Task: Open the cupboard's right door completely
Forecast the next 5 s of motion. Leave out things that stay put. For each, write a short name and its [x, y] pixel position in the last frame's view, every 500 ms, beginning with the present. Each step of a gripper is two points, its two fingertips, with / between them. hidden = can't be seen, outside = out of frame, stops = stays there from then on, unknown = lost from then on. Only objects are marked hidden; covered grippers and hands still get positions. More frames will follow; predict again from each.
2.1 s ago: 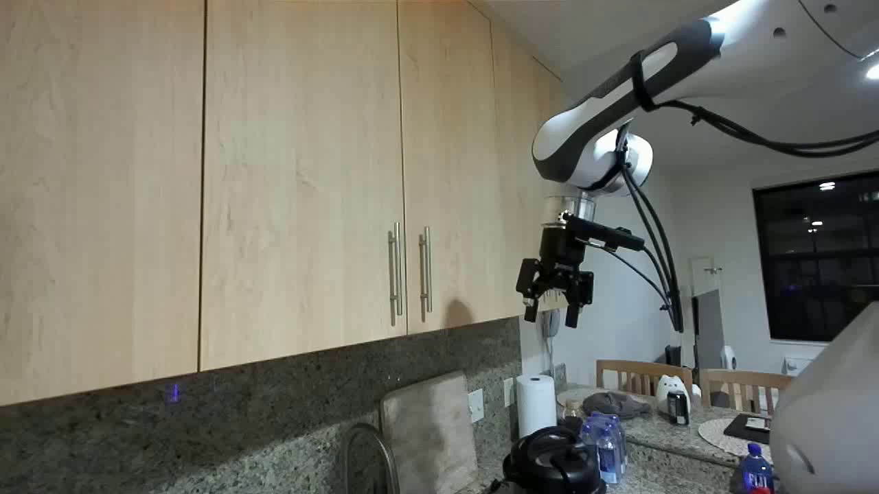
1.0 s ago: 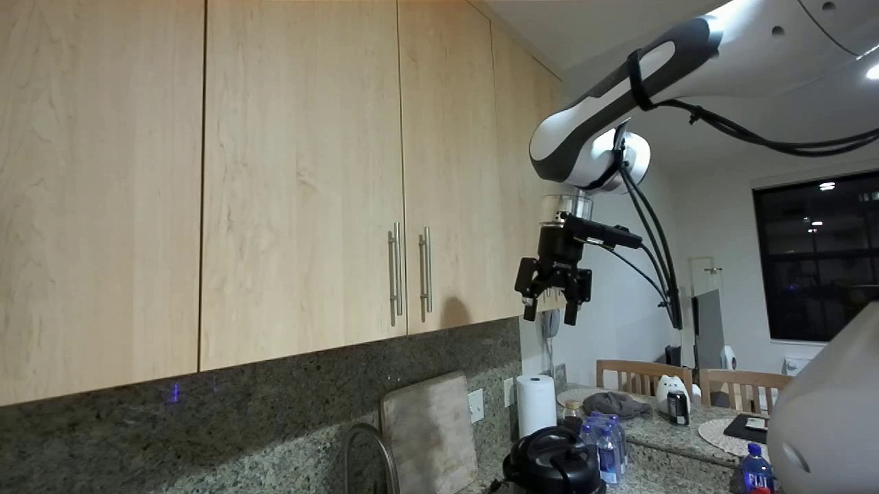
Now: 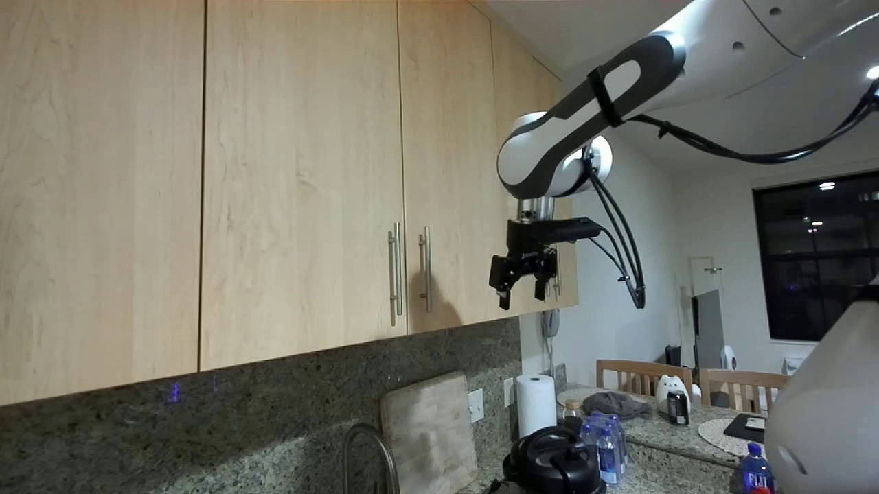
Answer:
gripper: [540, 299]/[507, 308] [497, 282]/[459, 283] [475, 272]/[438, 267] [466, 267]/[430, 263] [460, 270]/[424, 269] [459, 272]/[424, 274] [463, 270]/[428, 274] [463, 271]/[429, 274] [465, 273]/[430, 274] [469, 273]/[434, 274] [483, 275]/[446, 274]

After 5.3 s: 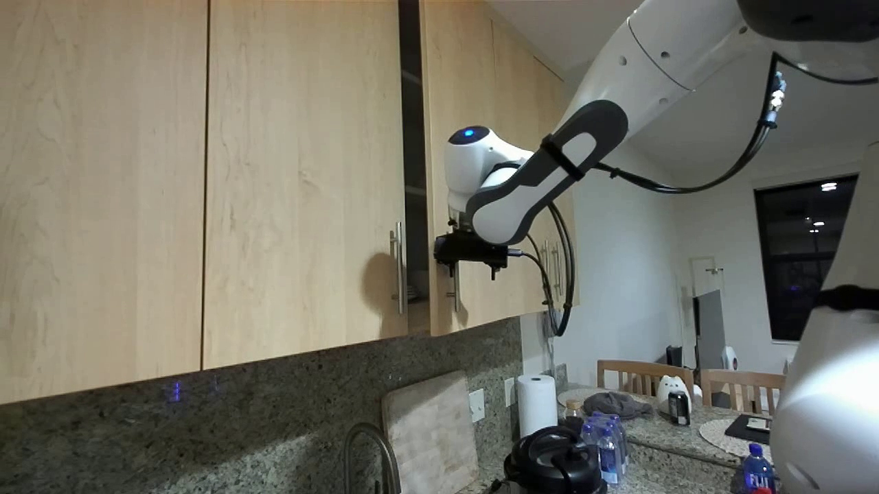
light wood cupboard door with bar handle: [461, 159] [468, 159] [475, 158] [485, 158] [496, 158] [515, 158] [533, 159] stops
gripper: [492, 277]/[455, 274] [504, 275]/[466, 273] [518, 272]/[481, 273] [534, 271]/[498, 272] [547, 270]/[513, 272] [575, 270]/[546, 271] [645, 293]/[633, 299] [667, 297]/[667, 304] [656, 313]/[659, 311] [640, 294]/[625, 292] [582, 263]/[551, 267]

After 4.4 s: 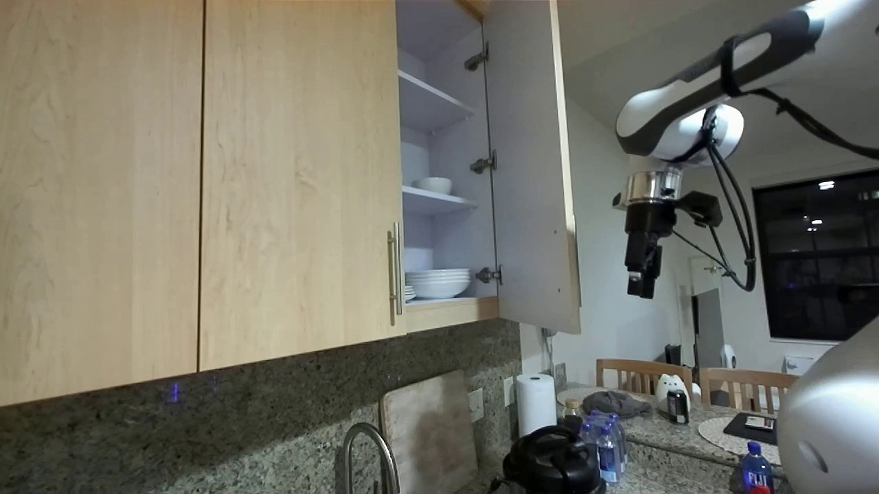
light wood cupboard door with bar handle: [530, 159] [530, 159] [530, 159] [530, 159] [532, 159] [538, 159] [550, 160] stops
gripper: [649, 300]/[638, 297] [594, 269]/[565, 272] [544, 250]/[509, 257] [526, 250]/[490, 258] [549, 246]/[511, 258] [566, 246]/[528, 257] [591, 242]/[553, 250] [609, 243]/[573, 247] [611, 256]/[576, 256] [611, 269]/[576, 267] [565, 298]/[531, 297]

